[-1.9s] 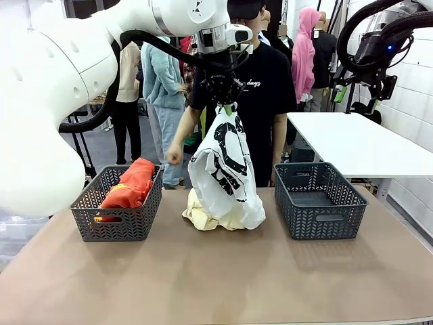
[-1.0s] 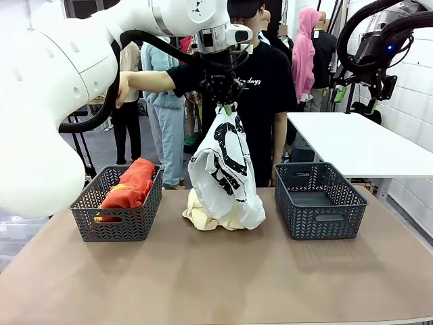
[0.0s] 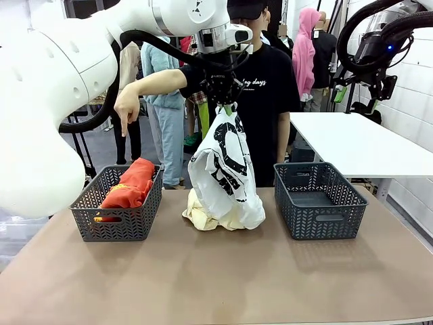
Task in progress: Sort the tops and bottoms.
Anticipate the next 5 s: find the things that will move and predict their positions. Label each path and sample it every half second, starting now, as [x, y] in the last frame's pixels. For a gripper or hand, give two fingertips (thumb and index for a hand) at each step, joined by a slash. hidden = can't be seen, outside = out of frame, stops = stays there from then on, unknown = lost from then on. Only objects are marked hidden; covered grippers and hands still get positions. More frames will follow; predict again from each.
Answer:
white shirt with black print: [225, 169] [225, 169] [221, 161] [198, 117] [163, 109] [128, 100] [111, 97] [120, 103] [121, 119] [118, 143] [116, 167]
hand on the left: [131, 119]/[124, 136] [127, 120]/[121, 136] [124, 119]/[118, 135] [126, 116]/[120, 133] [124, 116]/[118, 132] [123, 116]/[117, 132] [123, 117]/[117, 132] [126, 119]/[120, 133] [142, 132]/[137, 143] [167, 153]/[162, 161] [192, 174]/[188, 178]
hand on the right: [277, 180]/[281, 187] [271, 182]/[275, 187] [266, 184]/[271, 188] stops
robot's left gripper: [229, 115]/[228, 114] [229, 115]/[228, 114] [229, 109]/[227, 109] [195, 57]/[193, 57] [170, 51]/[168, 51] [155, 48]/[153, 48] [107, 36]/[104, 36] [112, 34]/[110, 34] [111, 70]/[109, 71] [106, 115]/[105, 115] [119, 142]/[117, 142]

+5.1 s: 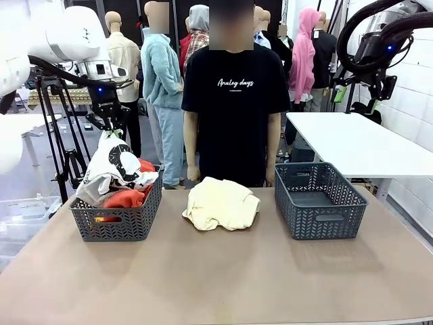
white shirt with black print: [115, 172] [114, 183] [114, 188] stops
robot's left gripper: [118, 142]/[116, 142] [124, 158]/[122, 158] [125, 193]/[124, 194] [123, 199]/[122, 198] [121, 192]/[119, 192] [128, 179]/[119, 180] [134, 170]/[113, 172] [138, 166]/[111, 168] [139, 164]/[112, 166] [139, 164]/[112, 166] [161, 145]/[134, 145]

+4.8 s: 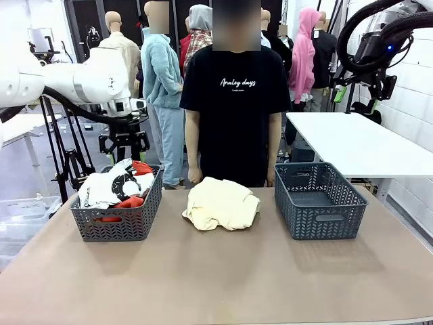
robot's left gripper: [144, 160]/[117, 162] [181, 130]/[156, 128] [176, 126]/[152, 124] [168, 124]/[144, 124] stops
robot's right gripper: [369, 114]/[339, 103] [369, 114]/[339, 103] [369, 114]/[339, 103] [369, 114]/[339, 103] [363, 112]/[335, 101] [302, 135]/[283, 128] [305, 130]/[286, 123] [268, 140]/[250, 144] [248, 173]/[232, 180] [246, 174]/[230, 180] [245, 178]/[229, 185]

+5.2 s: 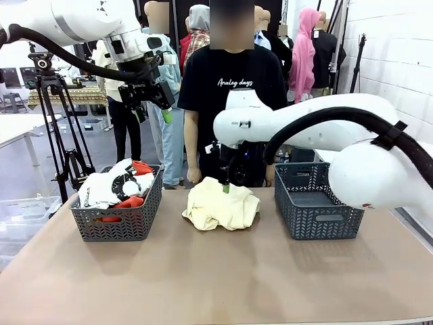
cream shorts: [221, 204] [221, 204] [221, 204] [221, 204] [221, 203] [220, 199] [219, 192] [221, 180] [224, 170] [217, 148] [219, 144]
robot's right gripper: [241, 183]/[226, 193] [240, 187]/[226, 197] [240, 183]/[225, 193] [240, 190]/[229, 196] [237, 193]/[234, 194] [235, 194]/[234, 195] [228, 167]/[226, 167] [229, 148]/[227, 148] [229, 139]/[228, 139] [224, 95]/[222, 96] [226, 96]/[224, 97]

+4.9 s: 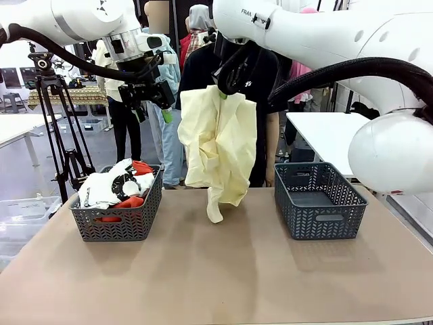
cream shorts: [219, 145] [221, 143] [220, 144] [220, 144] [220, 144] [220, 144] [220, 144] [220, 144] [220, 144] [219, 145] [191, 147]
hand on the left: outside [195, 181]/[191, 184] [185, 181]/[181, 185] outside [132, 108]/[126, 122] [133, 119]/[126, 135] [133, 122]/[126, 138] [132, 121]/[125, 138] [131, 120]/[125, 136] [129, 117]/[121, 133] [126, 115]/[118, 131]
hand on the right: [266, 183]/[271, 188] [267, 183]/[271, 188] [268, 183]/[272, 188] [271, 183]/[275, 188] [276, 180]/[279, 187] [277, 179]/[281, 186] [274, 181]/[278, 187] [271, 183]/[275, 187] [269, 183]/[273, 188] stops
robot's left gripper: [169, 122]/[145, 121] [169, 122]/[145, 121] [169, 122]/[145, 121] [169, 122]/[145, 121] [169, 122]/[145, 121] [169, 122]/[145, 121] [169, 122]/[145, 121] [169, 122]/[145, 121] [145, 107]/[119, 106] [100, 82]/[68, 82] [101, 87]/[70, 88]
robot's right gripper: [226, 96]/[224, 97] [226, 96]/[224, 97] [226, 96]/[224, 97] [226, 96]/[224, 97] [226, 96]/[224, 97] [226, 96]/[224, 97] [226, 96]/[224, 97] [226, 96]/[224, 97] [226, 97]/[224, 97] [226, 96]/[224, 97] [185, 102]/[184, 103]

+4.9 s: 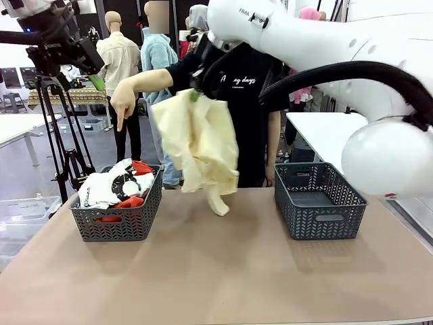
cream shorts: [198, 145] [160, 156] [157, 155] [152, 158] [143, 176] [137, 185] [138, 186] [137, 190] stops
hand on the left: [127, 116]/[118, 131] [124, 113]/[116, 129] [125, 113]/[118, 129] [129, 114]/[123, 126] [139, 113]/[135, 118] outside [192, 167]/[188, 171] [197, 172]/[193, 176] [198, 174]/[194, 178] [199, 175]/[195, 179] [197, 180]/[193, 184]
robot's right gripper: [199, 99]/[197, 99] [165, 115]/[163, 115] [171, 110]/[170, 111] [150, 113]/[149, 113] [127, 147]/[127, 148] [119, 160]/[119, 161] [121, 161]/[121, 162] [126, 175]/[125, 176] [131, 192]/[131, 193] [129, 195]/[129, 196] [127, 186]/[127, 187]

